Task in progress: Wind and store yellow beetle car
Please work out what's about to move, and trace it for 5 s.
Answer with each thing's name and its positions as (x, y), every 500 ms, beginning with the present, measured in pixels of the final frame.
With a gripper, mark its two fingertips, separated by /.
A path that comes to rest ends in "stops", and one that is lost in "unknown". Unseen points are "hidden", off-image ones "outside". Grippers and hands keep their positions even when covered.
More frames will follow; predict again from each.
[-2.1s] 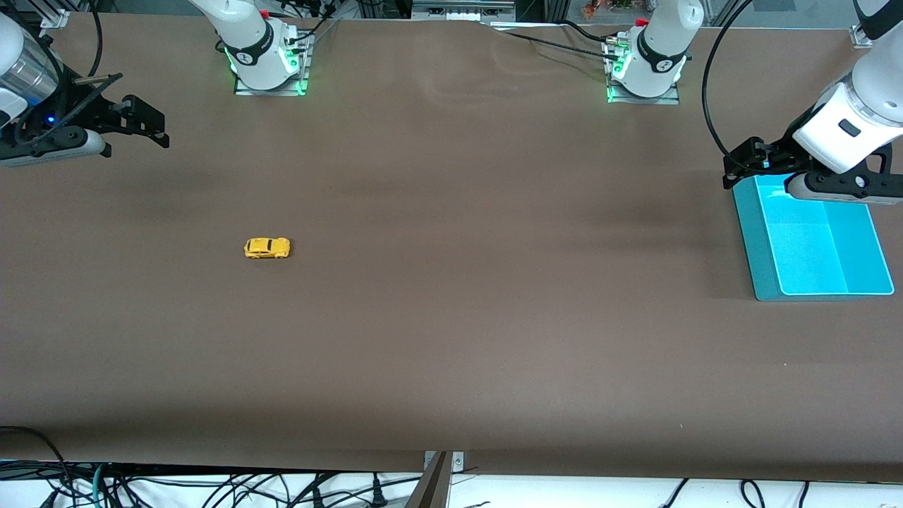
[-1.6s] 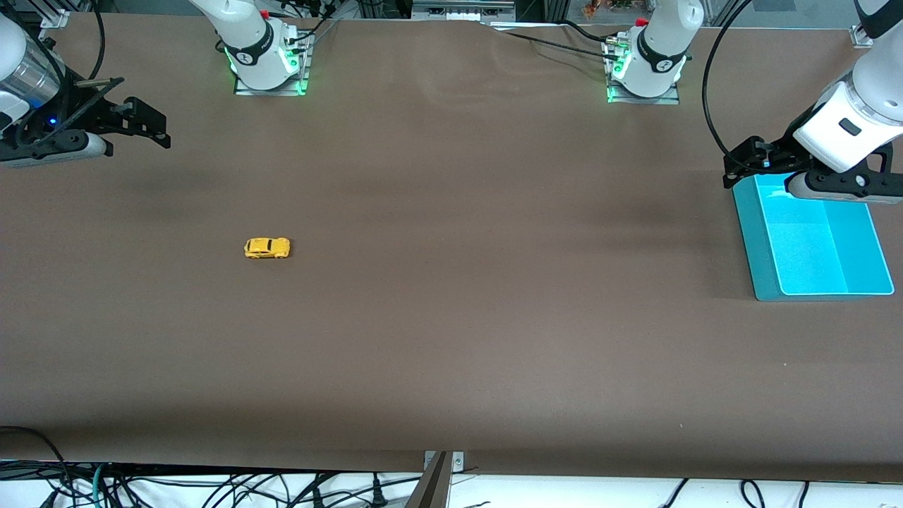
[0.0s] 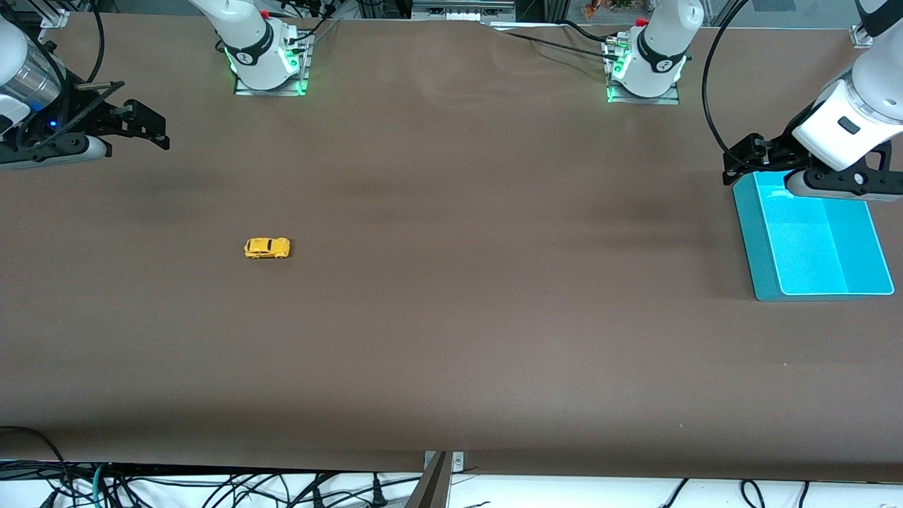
robot's right gripper: (112, 152)/(165, 145) (112, 151)/(165, 144) (112, 151)/(165, 144) (113, 151)/(165, 145) (140, 170)/(188, 163) (189, 194)/(232, 187) (214, 211)/(251, 196) (233, 238)/(254, 206) (251, 259)/(259, 225) (261, 258)/(266, 234) (264, 255)/(266, 240)

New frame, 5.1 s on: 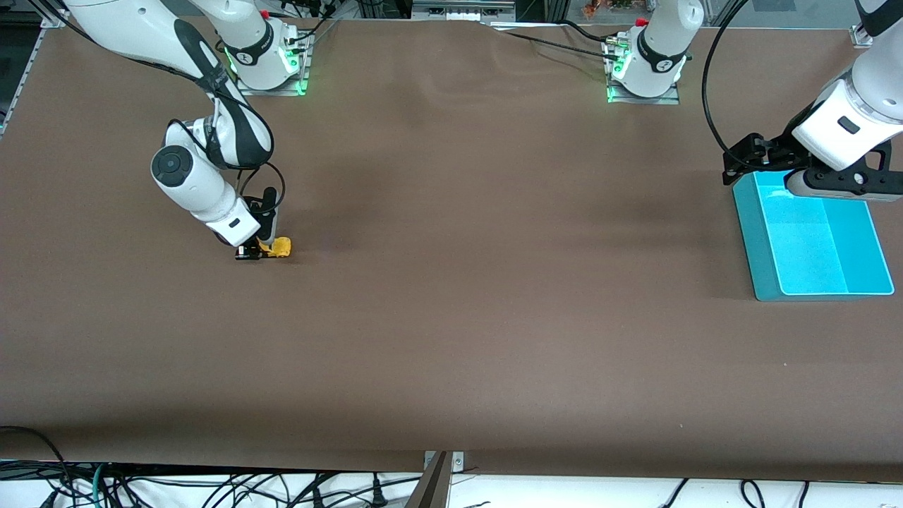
yellow beetle toy car: (268, 248) (256, 248) (234, 248) (199, 246) (180, 242) (207, 240) (317, 243) (496, 248) (662, 253) (713, 253) (722, 253)
robot's left gripper: (728, 179)/(783, 182) (728, 179)/(783, 182) (726, 178)/(782, 182) (724, 178)/(780, 182) (724, 178)/(780, 182) (725, 178)/(781, 182) (725, 178)/(781, 182) (720, 174)/(776, 179) (700, 167)/(756, 175) (699, 160)/(755, 168) (704, 149)/(758, 165)
robot's right gripper: (264, 255)/(266, 240) (258, 256)/(260, 241) (230, 257)/(233, 242) (189, 255)/(191, 240) (169, 250)/(171, 235) (176, 252)/(179, 225) (170, 268)/(173, 232) (131, 265)/(148, 225) (99, 238)/(133, 199) (99, 214)/(148, 188) (104, 185)/(155, 171)

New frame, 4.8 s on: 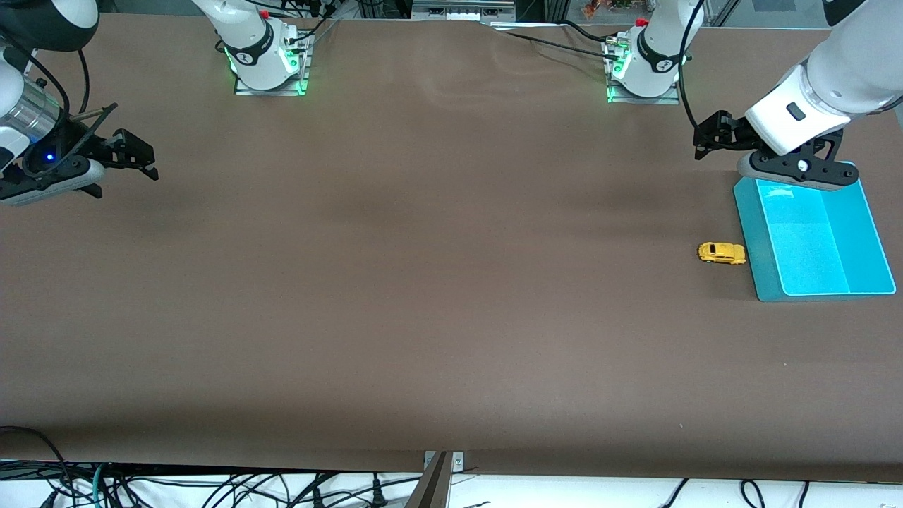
yellow beetle toy car: (722, 253) (722, 253) (722, 253) (722, 253) (722, 253) (722, 253) (724, 257) (733, 261) (764, 250) (814, 233) (817, 235)
robot's left gripper: (701, 153)/(756, 164) (712, 154)/(762, 176) (719, 192)/(760, 222) (724, 212)/(748, 249) (728, 223)/(737, 261) (719, 239)/(724, 273) (718, 250)/(719, 269) (717, 257)/(718, 275) (748, 238)/(746, 260) (825, 220)/(825, 241) (797, 230)/(796, 249)
robot's right gripper: (103, 192)/(154, 176) (107, 166)/(160, 158) (99, 163)/(152, 156) (94, 163)/(148, 157) (76, 154)/(133, 149) stops

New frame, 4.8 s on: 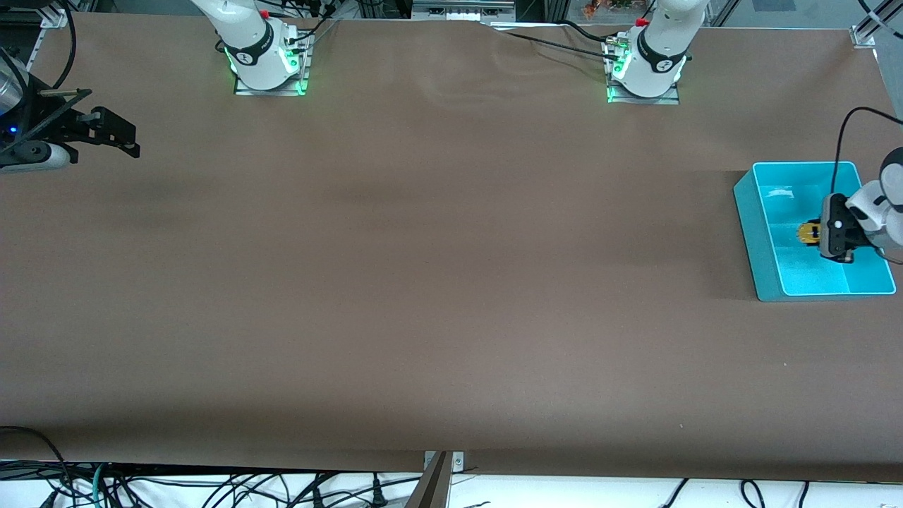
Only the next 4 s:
yellow beetle toy car: (821, 234) (813, 236) (804, 238) (796, 240) stops
robot's left gripper: (813, 223)/(812, 243) (806, 225)/(805, 254) (837, 213)/(836, 255) (803, 208)/(812, 254) (765, 194)/(786, 242) (717, 173)/(759, 210) (731, 181)/(782, 205) (753, 182)/(808, 193) (753, 177)/(807, 181)

